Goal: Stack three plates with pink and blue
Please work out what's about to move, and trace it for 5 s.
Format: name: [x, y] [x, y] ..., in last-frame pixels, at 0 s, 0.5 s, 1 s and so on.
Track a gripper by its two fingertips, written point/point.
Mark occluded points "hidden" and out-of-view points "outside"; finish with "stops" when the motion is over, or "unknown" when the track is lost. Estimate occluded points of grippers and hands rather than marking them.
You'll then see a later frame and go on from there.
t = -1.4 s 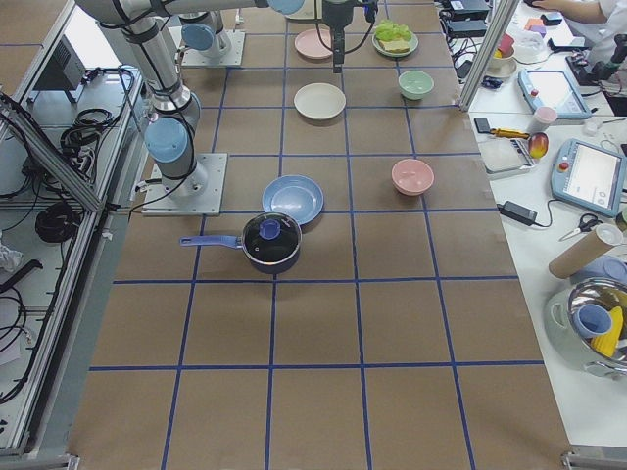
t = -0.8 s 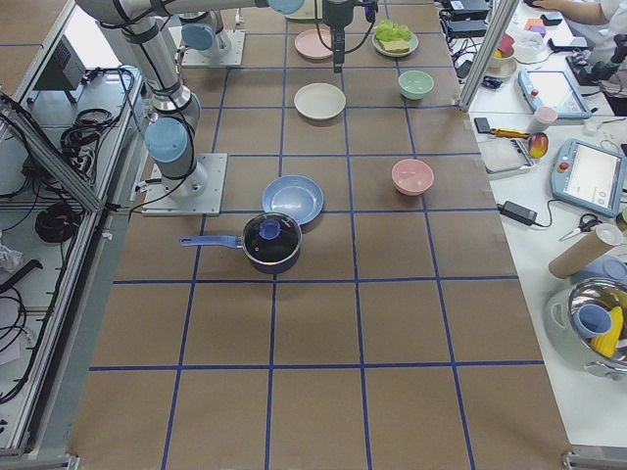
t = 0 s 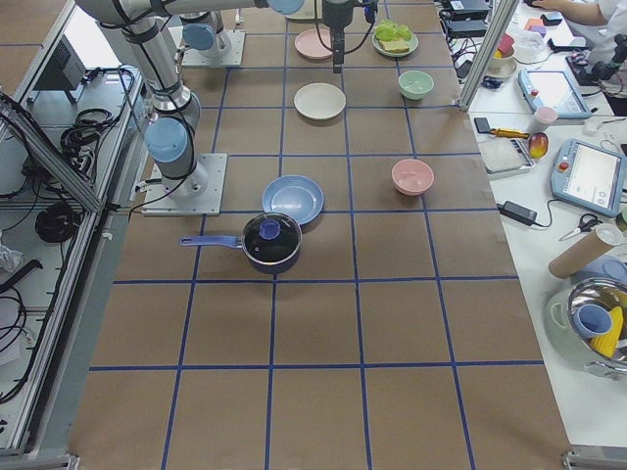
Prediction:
left gripper: outside outside outside [318, 44]/[318, 40] [317, 48]/[317, 44] [316, 53]/[316, 49] [315, 57]/[315, 54] stops

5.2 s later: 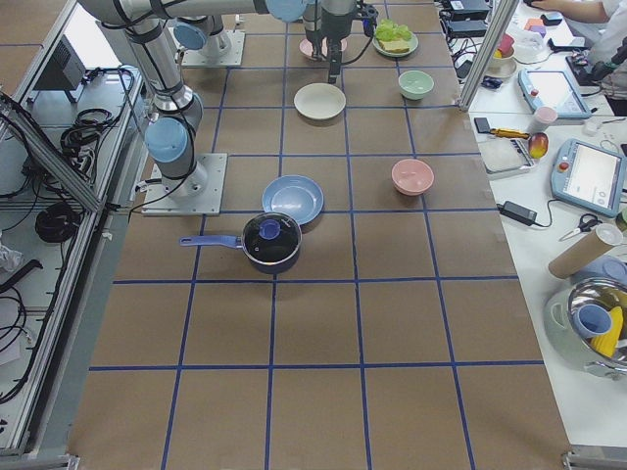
pink plate: [323, 46] [328, 47] [333, 49] [334, 69] [334, 85] [325, 85] [317, 84] [317, 95] stops
left gripper: [317, 60]/[318, 57] [319, 63]/[320, 60] [321, 67]/[322, 64] [322, 85]/[323, 82] [322, 101]/[323, 98] [317, 102]/[318, 99] [313, 103]/[313, 100] [315, 110]/[315, 107] [316, 113]/[316, 110] stops
right gripper: [332, 83]/[334, 78] [332, 84]/[334, 79] [332, 84]/[334, 79] [333, 84]/[335, 79] [333, 86]/[335, 81] [335, 100]/[337, 94] [336, 114]/[339, 108] [332, 154]/[336, 148] [326, 181]/[330, 176] [319, 205]/[324, 200] [312, 227]/[317, 222]

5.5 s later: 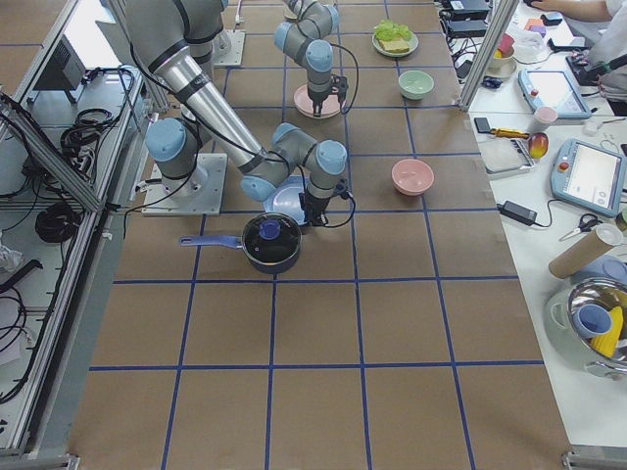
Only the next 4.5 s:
blue plate: [294, 200] [299, 188] [304, 168] [312, 134] [318, 103] [317, 87] [318, 91] [319, 94] stops
left gripper: [317, 117]/[317, 113] [317, 103]/[317, 98] [317, 94]/[317, 89] outside outside outside outside outside outside outside
right gripper: [312, 224]/[313, 221] [315, 212]/[316, 209] [318, 191]/[320, 189] [321, 156]/[323, 153] [324, 123]/[326, 120] [321, 105]/[323, 102] [328, 101]/[331, 97] [336, 97]/[339, 92] [343, 88]/[346, 84] [346, 68]/[349, 63]

